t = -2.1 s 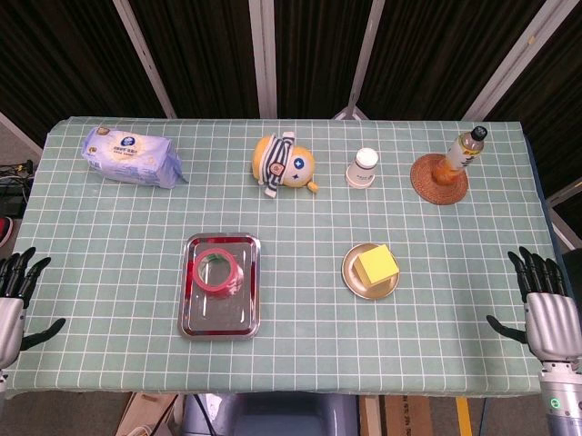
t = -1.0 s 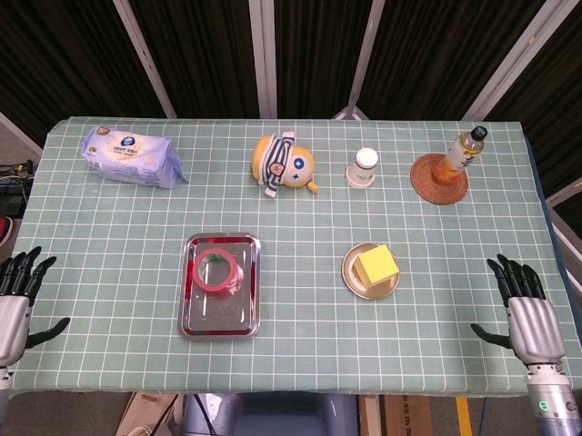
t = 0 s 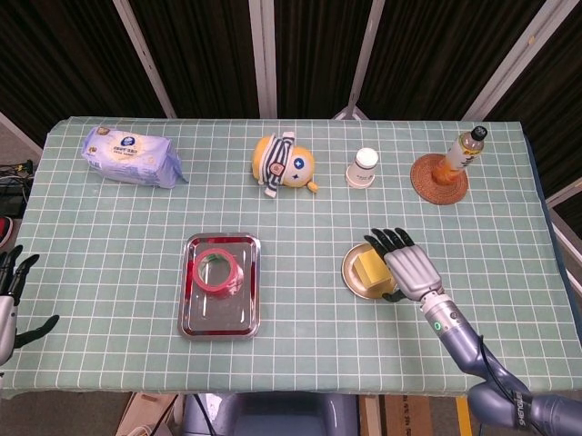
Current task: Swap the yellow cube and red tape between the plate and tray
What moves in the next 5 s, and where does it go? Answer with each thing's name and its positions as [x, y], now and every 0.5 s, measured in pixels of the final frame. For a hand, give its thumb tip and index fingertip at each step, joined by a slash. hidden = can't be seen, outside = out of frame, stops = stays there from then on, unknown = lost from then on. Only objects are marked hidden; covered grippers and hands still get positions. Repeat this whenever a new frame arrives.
yellow cube: [376, 265] [376, 266] [371, 268] [345, 254] [315, 247] [306, 248] stops
left robot hand: [57, 317]/[37, 256] [59, 317]/[38, 257] [61, 317]/[41, 259] [58, 312]/[39, 255] [55, 308]/[35, 250] [56, 305]/[37, 247] [98, 304]/[95, 244] [163, 297]/[176, 239] [199, 295]/[219, 243] [214, 298]/[235, 252] [215, 299]/[235, 254]
right robot hand: [383, 295]/[366, 237] [382, 290]/[365, 237] [377, 286]/[364, 246] [349, 271]/[339, 234] [317, 266]/[305, 222] [320, 267]/[303, 211] [392, 299]/[387, 234] [435, 326]/[443, 260] [444, 334]/[456, 269] stops

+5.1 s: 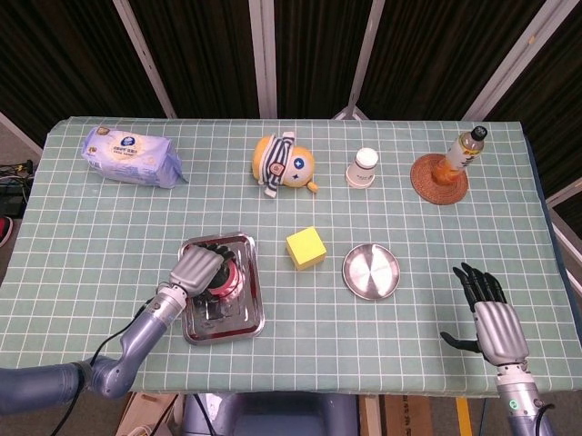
yellow cube: [306, 248] [306, 248] [306, 248] [306, 248] [306, 248] [306, 248] [306, 248] [306, 248] [306, 250] [302, 249] [263, 254]
red tape roll: [215, 273] [257, 285] [301, 307] [306, 304] [311, 302] stops
left robot hand: [215, 299]/[234, 254] [256, 309]/[278, 269] [297, 332]/[324, 293] [302, 329]/[329, 292] [300, 328]/[332, 288] [296, 302]/[323, 257] [291, 269]/[311, 218] [299, 272]/[316, 222] [307, 276]/[325, 233] [307, 272]/[322, 236] [269, 276]/[282, 242]
right robot hand: [442, 333]/[454, 268] [442, 332]/[456, 267] [449, 330]/[466, 265] [453, 327]/[472, 263] stops

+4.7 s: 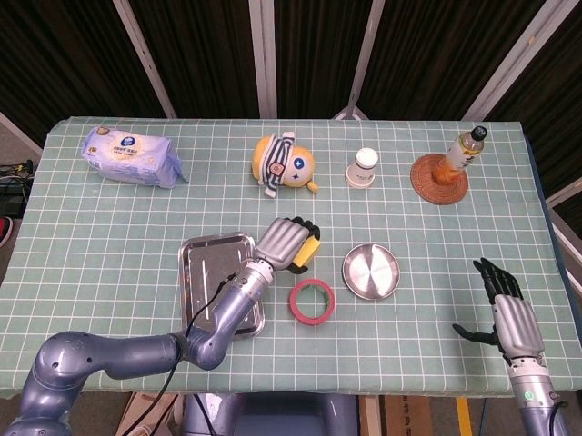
yellow cube: [300, 247] [238, 259] [211, 270] [213, 278] stops
red tape roll: [312, 302] [312, 302] [312, 302] [312, 302] [312, 302] [312, 302] [312, 302] [312, 302] [312, 302] [314, 300] [324, 290]
left robot hand: [306, 269]/[318, 236] [243, 281]/[258, 246] [214, 291]/[229, 254] [215, 300]/[233, 259] [207, 306]/[227, 261] [161, 293]/[173, 244] [126, 323]/[128, 272] [128, 321]/[128, 271] [125, 318]/[123, 267] [122, 317]/[119, 266] [121, 316]/[117, 265]
right robot hand: [454, 325]/[474, 262] [454, 326]/[474, 262] [453, 325]/[473, 263] [454, 325]/[475, 262] [452, 326]/[471, 263] [436, 332]/[446, 266] [366, 346]/[341, 284] [318, 340]/[290, 282] [312, 333]/[284, 279] [313, 326]/[288, 278] [320, 315]/[302, 272]

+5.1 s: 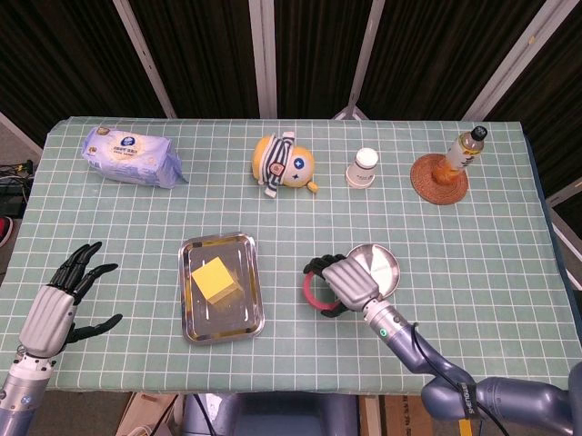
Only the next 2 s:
red tape roll: [326, 288] [360, 266] [373, 262] [375, 266] [376, 267]
left robot hand: [121, 316]/[116, 265] [118, 316]/[114, 265] [117, 315]/[111, 264] [117, 313]/[110, 264] [101, 313]/[93, 262]
right robot hand: [322, 312]/[305, 271] [353, 289]/[341, 247] [368, 287]/[355, 242] [376, 295]/[359, 242] [429, 303]/[432, 241]

